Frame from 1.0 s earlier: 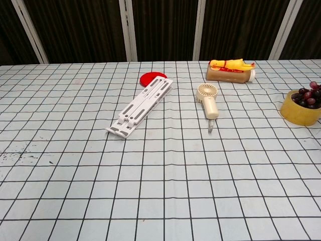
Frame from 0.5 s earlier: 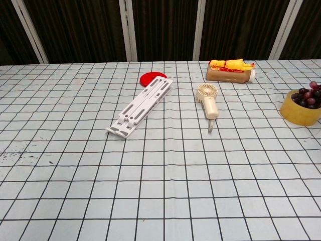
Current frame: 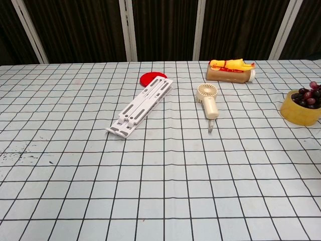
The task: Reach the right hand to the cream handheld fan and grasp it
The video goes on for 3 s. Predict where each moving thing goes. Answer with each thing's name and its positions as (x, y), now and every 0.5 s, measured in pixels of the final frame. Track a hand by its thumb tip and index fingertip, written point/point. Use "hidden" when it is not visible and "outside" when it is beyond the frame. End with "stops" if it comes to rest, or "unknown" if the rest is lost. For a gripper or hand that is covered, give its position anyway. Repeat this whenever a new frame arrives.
robot hand: outside (239, 112)/(221, 93) (235, 113)/(218, 95) (230, 113)/(215, 95) (227, 113)/(212, 95) (225, 115)/(210, 96) (225, 118)/(210, 98)

